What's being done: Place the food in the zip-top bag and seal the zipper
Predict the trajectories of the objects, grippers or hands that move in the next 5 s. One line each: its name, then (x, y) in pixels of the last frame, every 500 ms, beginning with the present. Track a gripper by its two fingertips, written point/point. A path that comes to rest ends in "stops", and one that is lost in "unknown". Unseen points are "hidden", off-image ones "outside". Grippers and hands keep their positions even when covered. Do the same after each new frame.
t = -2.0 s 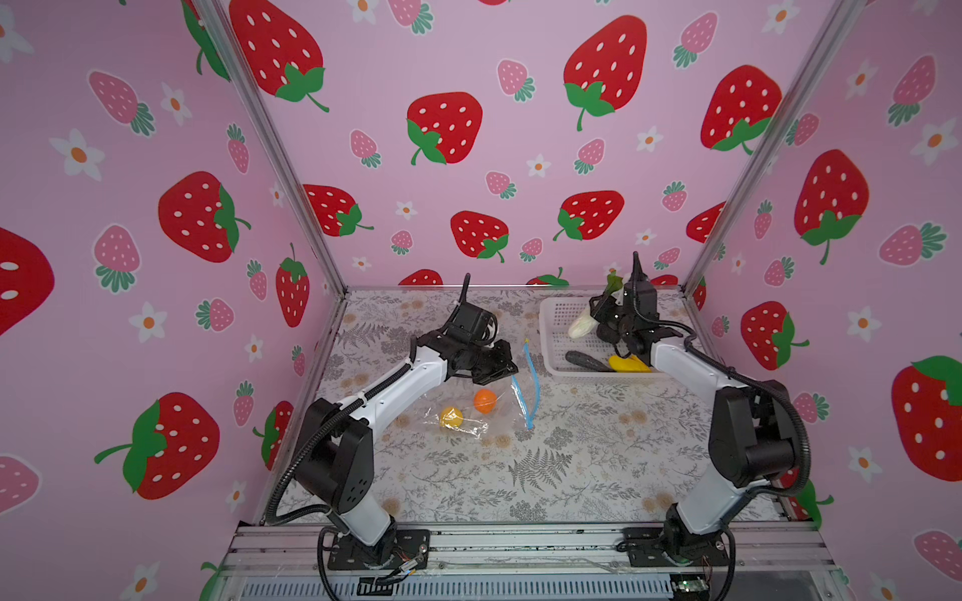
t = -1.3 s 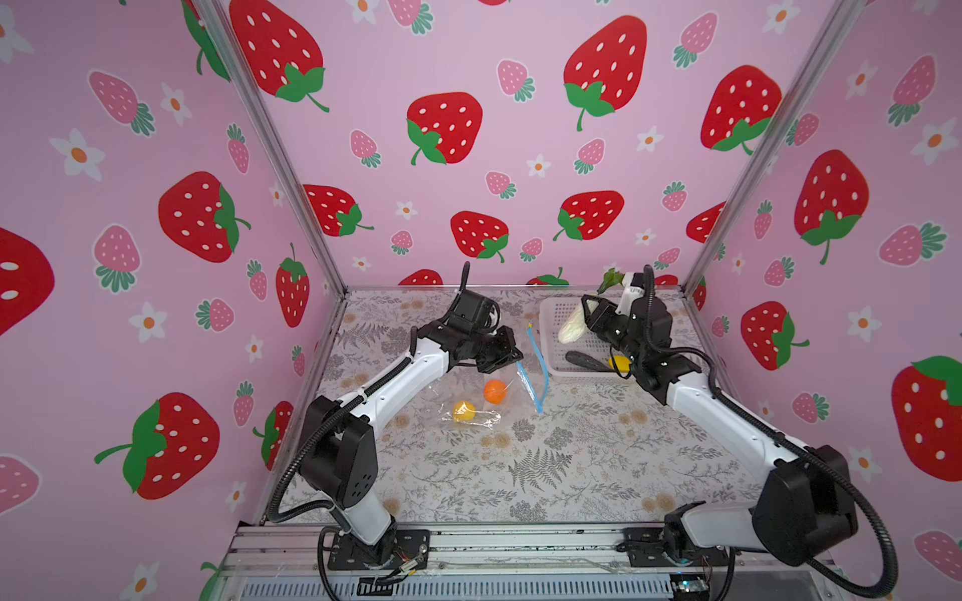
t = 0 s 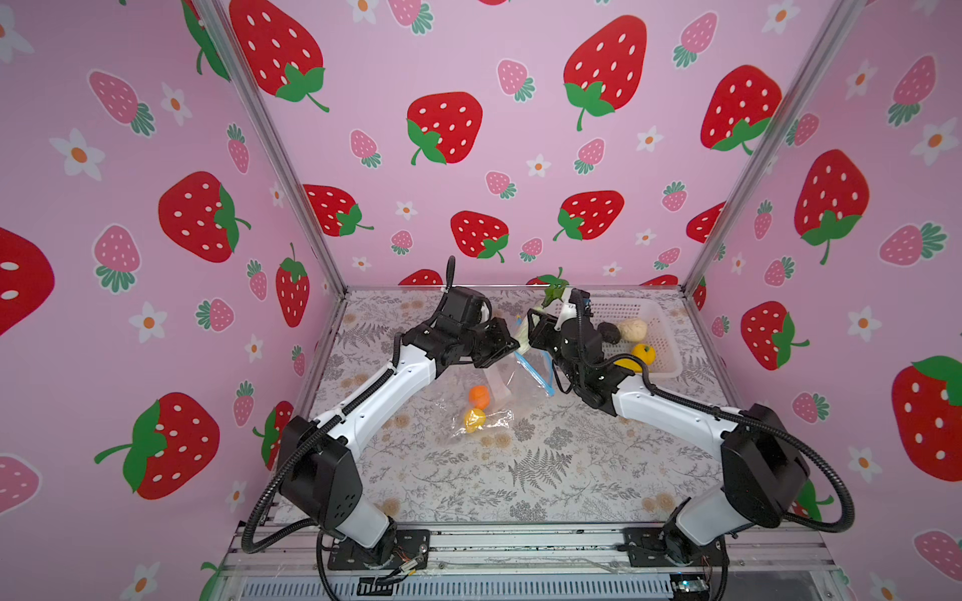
white radish with green leaves: (534, 323) (519, 343) (491, 390) (484, 402) (480, 405) (477, 407) (475, 407) (475, 407) (478, 405) (483, 402) (486, 401)
dark round avocado: (607, 332) (607, 332) (607, 332) (607, 332) (607, 332) (607, 332) (605, 331) (601, 326) (579, 336) (538, 352) (532, 355)
orange round fruit: (479, 395) (446, 404) (443, 403) (439, 403) (435, 403) (432, 403) (430, 403) (430, 402) (433, 399) (441, 395) (443, 395)
small yellow fruit: (473, 419) (469, 419) (466, 423) (464, 426) (458, 427) (455, 427) (453, 428) (453, 428) (455, 425) (460, 422) (465, 420)
robot's right gripper: (528, 311)/(538, 314) (519, 322)/(530, 327) (516, 319)/(533, 327) (584, 303)/(605, 308) (600, 320)/(624, 322) (592, 323)/(615, 325) (594, 324)/(613, 326) (595, 313)/(614, 316) (562, 331)/(579, 331) (520, 349)/(533, 345) (515, 356)/(528, 353)

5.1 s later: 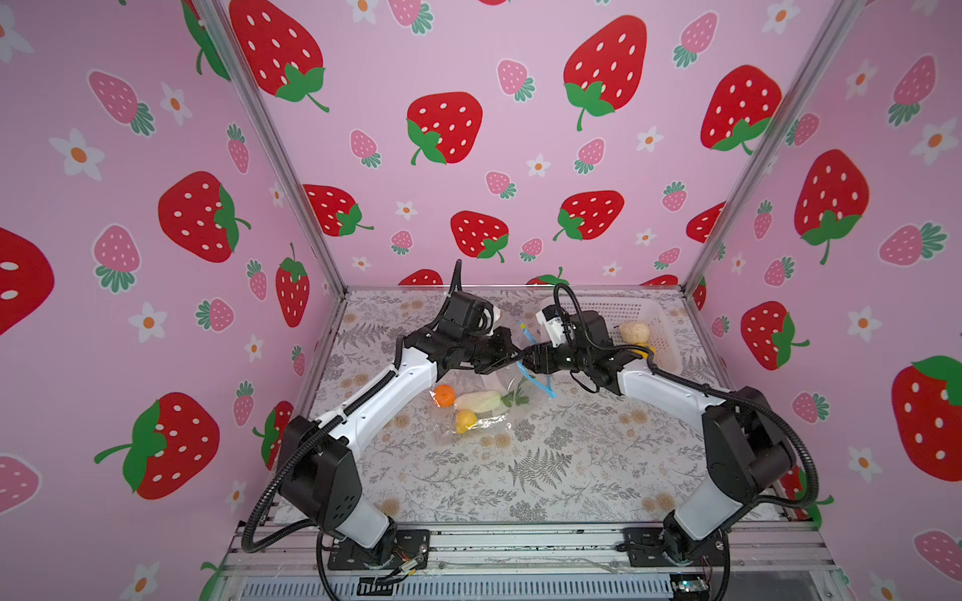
dark round avocado: (531, 356) (521, 369) (496, 398) stops
beige round potato: (636, 332) (636, 332) (636, 332) hidden (633, 332) (633, 332) (634, 329) (636, 320) (622, 328) (553, 344) (539, 365)
robot's right gripper: (515, 354)/(528, 352) (513, 351)/(530, 348) (525, 337)/(545, 331) (589, 314)/(614, 315) (616, 315)/(647, 317) (620, 329)/(653, 331) (619, 328)/(645, 330) (623, 317)/(648, 319) (609, 322)/(635, 325) (536, 352)/(556, 347) (527, 372)/(544, 368)

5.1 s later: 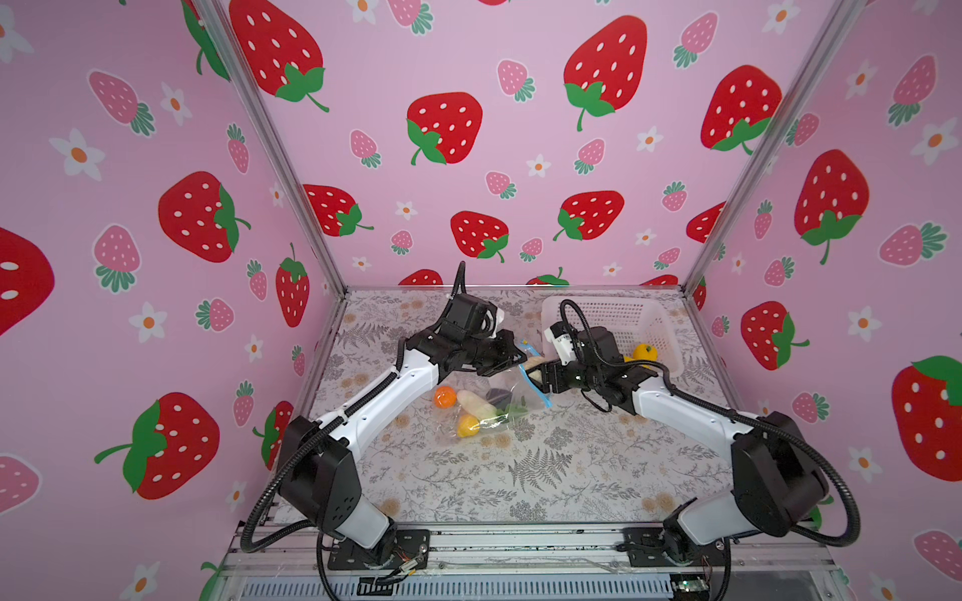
clear zip-top bag with blue zipper: (490, 392) (487, 390) (486, 391) (486, 394) (481, 395) (469, 385) (454, 369) (444, 387) (455, 409) (468, 412) (476, 410)
white radish with green leaves: (484, 409) (480, 409) (477, 411) (476, 413) (473, 412) (464, 406) (452, 397) (437, 413) (436, 425) (446, 423) (454, 420)
dark round avocado: (498, 400) (493, 399) (490, 401) (488, 403) (482, 402) (471, 389) (458, 370) (446, 389) (446, 408) (455, 407) (462, 404)
beige round potato: (537, 370) (525, 374) (516, 391) (511, 403) (505, 403) (482, 399) (448, 392) (420, 411) (417, 427) (425, 426) (431, 423)
orange round fruit: (445, 397) (441, 397) (442, 398) (442, 401) (437, 402) (434, 396) (432, 386) (412, 404) (404, 416) (413, 410) (421, 405)
small yellow fruit: (469, 425) (464, 424) (461, 427) (461, 431) (456, 431) (454, 425) (453, 414) (433, 434) (425, 451) (432, 450) (438, 447)
robot's left gripper: (526, 358)/(527, 358) (523, 358)/(523, 358) (520, 355)/(520, 355) (519, 360)/(519, 359) (512, 362)/(512, 362) (494, 350)/(494, 350) (447, 330)/(447, 329) (428, 331)/(429, 330) (500, 373)/(500, 373) (524, 379)/(525, 379) (532, 378)/(532, 377)
robot's right gripper: (522, 373)/(539, 369) (503, 374)/(522, 369) (505, 367)/(526, 361) (532, 381)/(550, 382) (529, 375)/(530, 375) (516, 351)/(516, 351) (487, 329)/(487, 329) (471, 357)/(472, 357) (523, 357)/(532, 355) (589, 333)/(603, 324) (581, 354)/(591, 342)

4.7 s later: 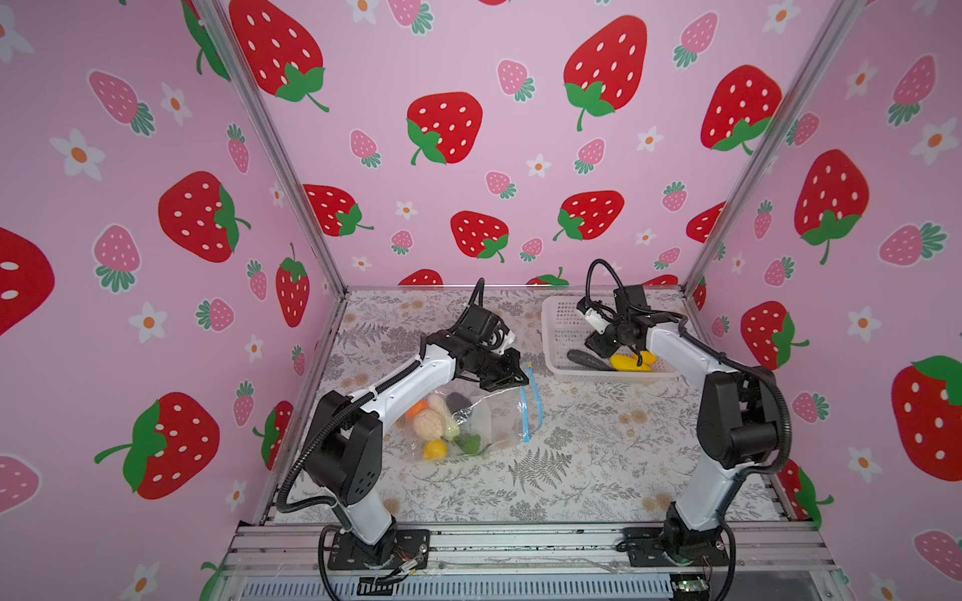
white radish with green leaves: (449, 422) (457, 419) (457, 419) (459, 418) stops
dark round avocado: (458, 406) (464, 403) (466, 403) (469, 402) (473, 402) stops
long dark eggplant: (589, 361) (591, 358) (591, 351) (583, 355) (573, 361) (561, 368) (547, 374) (539, 385) (529, 400) (513, 409) (509, 409)
orange round fruit: (416, 407) (424, 404) (425, 404) (428, 403) (432, 402) stops
small yellow fruit: (434, 449) (440, 446) (440, 447) (444, 446) (448, 444) (452, 443) stops
robot's left gripper: (528, 382)/(529, 382) (532, 378)/(532, 377) (533, 380)/(533, 380) (533, 377)/(534, 376) (532, 368)/(532, 368) stops
robot's right gripper: (584, 343)/(597, 332) (578, 359)/(588, 348) (577, 349)/(582, 343) (579, 309)/(587, 305) (577, 317)/(584, 318) (555, 350)/(561, 352) (541, 358)/(546, 360) (533, 371)/(538, 372) (516, 377)/(522, 378) (512, 384)/(523, 383) (521, 378)/(533, 376)

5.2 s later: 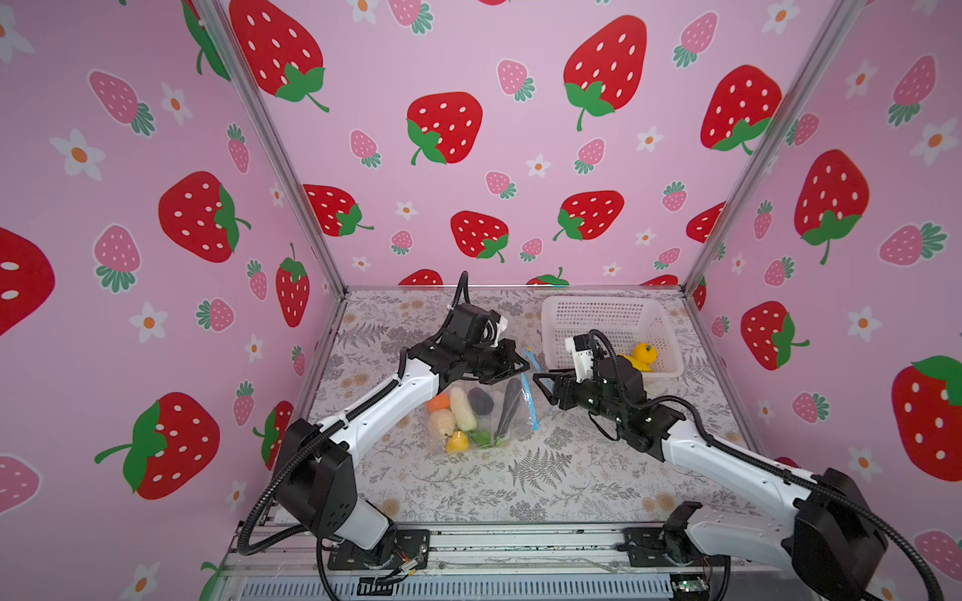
yellow bell pepper: (645, 355) (645, 355) (645, 355) (645, 355) (645, 355) hidden (645, 355) (645, 355) (631, 356) (601, 367) (571, 377)
robot's right gripper: (532, 376)/(545, 374) (539, 386)/(555, 386) (534, 385)/(547, 385) (535, 384)/(541, 384) (538, 384)/(539, 384) (585, 342)/(599, 344) (641, 331)/(663, 338) (636, 347)/(659, 354) (636, 342)/(654, 348) (632, 325)/(651, 330) (567, 363)/(584, 361)

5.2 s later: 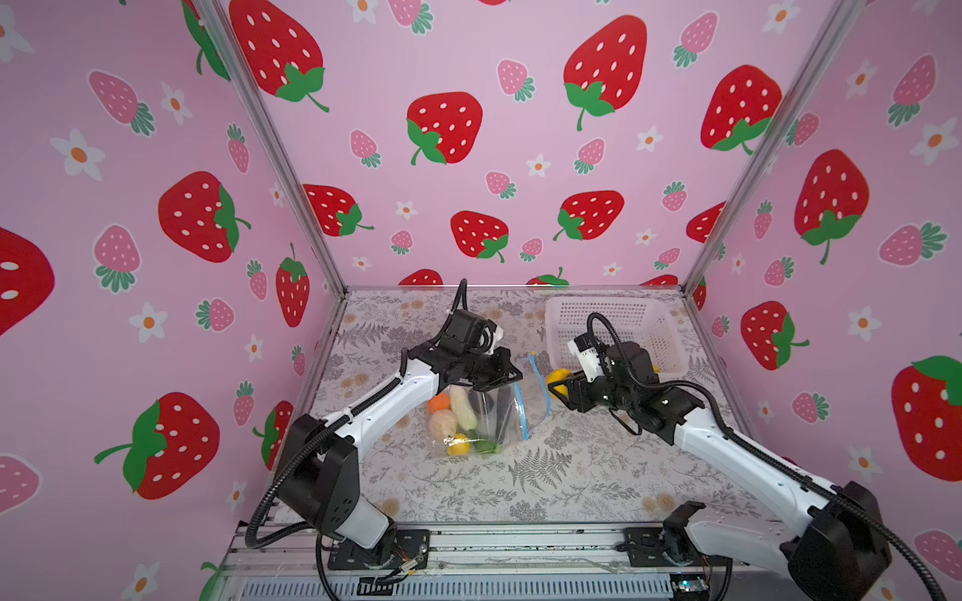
yellow bell pepper: (559, 382) (537, 394) (535, 398) (535, 398) (522, 411) (509, 424) stops
robot's right gripper: (547, 385)/(562, 379) (524, 399)/(536, 391) (521, 404)/(534, 396) (521, 405)/(534, 396) (520, 405)/(537, 394) (520, 399)/(538, 388) (537, 383)/(556, 372) (557, 365)/(579, 357) (628, 336)/(655, 344) (637, 314)/(659, 333) (628, 339)/(649, 359)

